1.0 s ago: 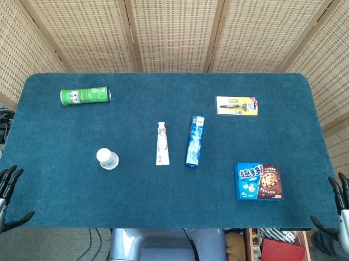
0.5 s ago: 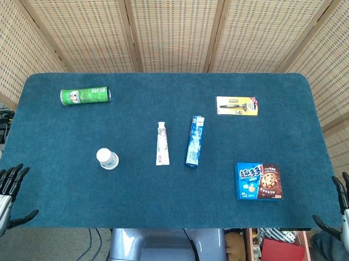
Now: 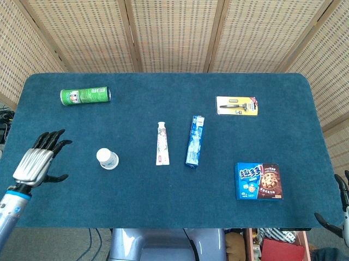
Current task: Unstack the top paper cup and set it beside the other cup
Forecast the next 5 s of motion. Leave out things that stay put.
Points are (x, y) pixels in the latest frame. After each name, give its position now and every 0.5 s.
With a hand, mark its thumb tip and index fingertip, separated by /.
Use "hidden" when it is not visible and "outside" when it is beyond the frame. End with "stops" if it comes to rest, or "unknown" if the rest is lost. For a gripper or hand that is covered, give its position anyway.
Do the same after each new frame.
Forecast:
white paper cup: (107, 159) (107, 159) (107, 159) (107, 159) (107, 159) (107, 159) (103, 157) (103, 150) (80, 140) (78, 148) (86, 153)
left robot hand: (68, 176)/(72, 141) (91, 165)/(95, 138) (97, 166)/(101, 144) (100, 165)/(103, 146) (100, 163)/(103, 148) (99, 163)/(101, 149) (99, 160)/(100, 147) (97, 154)/(98, 140) (72, 145)/(71, 130) (70, 151)/(69, 138) (79, 156)/(78, 143)
right robot hand: (315, 214)/(335, 175) (314, 213)/(333, 173) (314, 212)/(333, 173) (314, 212)/(333, 173) (315, 212)/(334, 173) (315, 212)/(333, 173) (315, 212)/(334, 173) (315, 213)/(335, 173) (313, 213)/(331, 174) (311, 213)/(327, 174) (311, 212)/(328, 173)

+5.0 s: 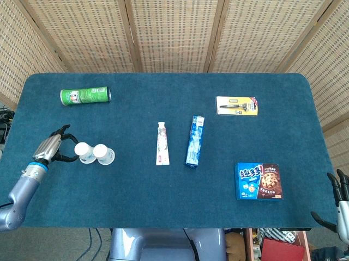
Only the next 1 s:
left robot hand: (79, 156)/(78, 143) (71, 154)/(66, 122) (38, 177)/(17, 136)

